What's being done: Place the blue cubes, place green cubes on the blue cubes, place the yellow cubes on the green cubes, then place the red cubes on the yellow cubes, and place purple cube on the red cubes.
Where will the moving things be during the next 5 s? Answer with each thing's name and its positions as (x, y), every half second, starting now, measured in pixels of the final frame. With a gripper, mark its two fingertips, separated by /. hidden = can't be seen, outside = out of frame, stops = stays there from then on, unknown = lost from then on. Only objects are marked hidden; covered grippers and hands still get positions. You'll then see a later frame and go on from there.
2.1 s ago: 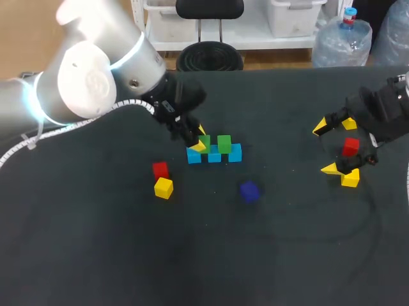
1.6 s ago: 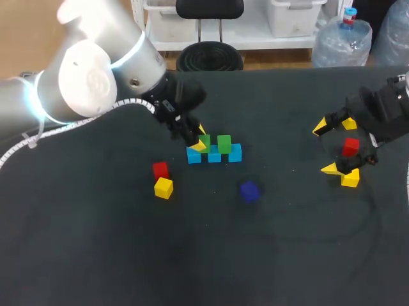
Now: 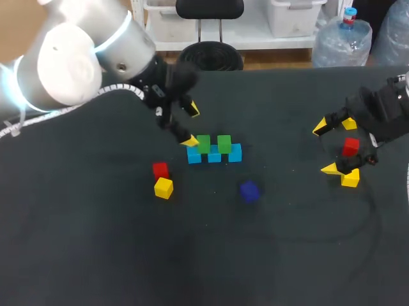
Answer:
robot's left gripper: (196, 115)/(195, 142) (175, 114)/(178, 142) (164, 124)/(166, 155) (167, 139)/(160, 172) (168, 151)/(159, 185) (169, 153)/(161, 187) (149, 142)/(147, 174) (115, 140)/(120, 172) (106, 144)/(107, 177) stops
robot's right gripper: (324, 169)/(316, 134) (324, 169)/(316, 134) (324, 169)/(316, 134) (324, 169)/(316, 134) (324, 169)/(316, 134) (324, 169)/(316, 134) (324, 169)/(316, 134) (324, 169)/(316, 134) (324, 169)/(316, 134) (326, 167)/(319, 132) (348, 177)/(341, 142)

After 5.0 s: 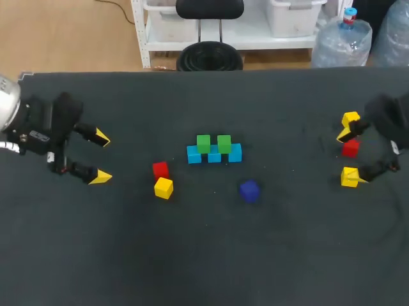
yellow cube: (350, 177) (350, 177) (350, 177) (350, 177) (349, 176) (343, 169) (329, 148) (297, 131) (288, 124) (282, 128) (260, 132)
robot's right gripper: (348, 177)/(341, 142) (372, 191)/(366, 157) (366, 193)/(361, 161) (358, 193)/(353, 162) (353, 184)/(351, 171) (346, 177)/(344, 167) (333, 156)/(331, 145) (301, 138)/(298, 127) (291, 131)/(289, 120) (289, 133)/(286, 122) (263, 139)/(261, 129)

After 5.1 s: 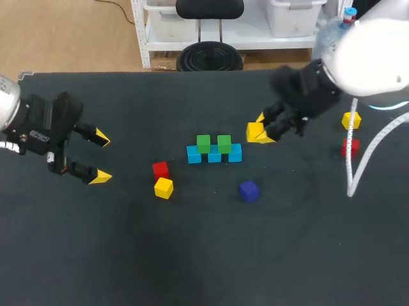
yellow cube: (255, 133) (242, 131) (228, 129) (218, 130) (218, 132) (218, 134) (217, 135) stops
robot's right gripper: (259, 140)/(257, 129) (241, 141)/(241, 131) (231, 138)/(230, 128) (222, 136)/(221, 126) (222, 140)/(222, 130) (222, 142)/(222, 132) (220, 142)/(220, 132) stops

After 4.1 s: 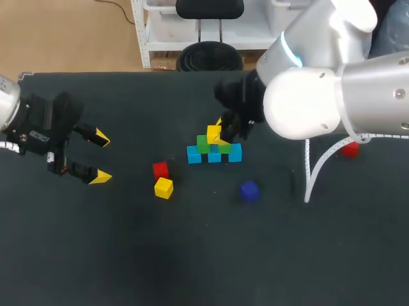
robot's right gripper: (217, 142)/(218, 132) (218, 142)/(219, 132) (218, 141)/(218, 132) (217, 141)/(218, 131) (217, 141)/(218, 131) (217, 142)/(218, 129) (221, 140)/(225, 113) (242, 142)/(244, 112) (268, 144)/(263, 114) (289, 138)/(278, 108) (298, 139)/(286, 108)

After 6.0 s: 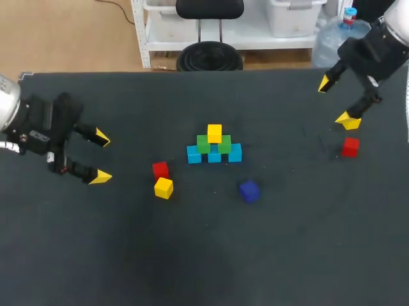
yellow cube: (351, 120) (351, 120) (351, 120) (351, 121) (351, 122) (350, 122) (349, 122) (349, 122) (348, 121) (332, 118) (314, 114)
robot's right gripper: (339, 120)/(323, 92) (358, 117)/(344, 90) (364, 117)/(346, 92) (369, 119)/(351, 98) (366, 130)/(353, 112) (366, 129)/(353, 110) (362, 124)/(348, 104) (360, 129)/(347, 109) (355, 128)/(346, 115) (348, 123)/(343, 115) (330, 108)/(326, 100)

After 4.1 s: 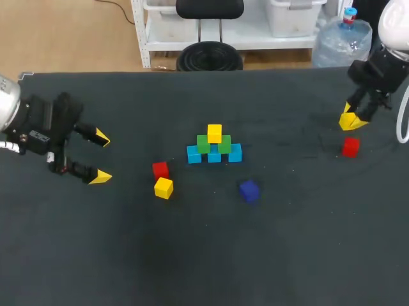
yellow cube: (348, 121) (329, 117) (310, 113) (291, 109) (266, 117) (250, 123) (241, 124) (237, 126) (234, 128) (232, 130) (231, 131)
robot's right gripper: (353, 127)/(346, 117) (345, 120)/(341, 113) (323, 106)/(320, 98) (294, 115)/(292, 106) (267, 125)/(267, 115) (252, 130)/(253, 119) (244, 132)/(244, 122) (239, 132)/(239, 123) (237, 135)/(237, 126) (234, 136)/(234, 127) (234, 137)/(234, 128)

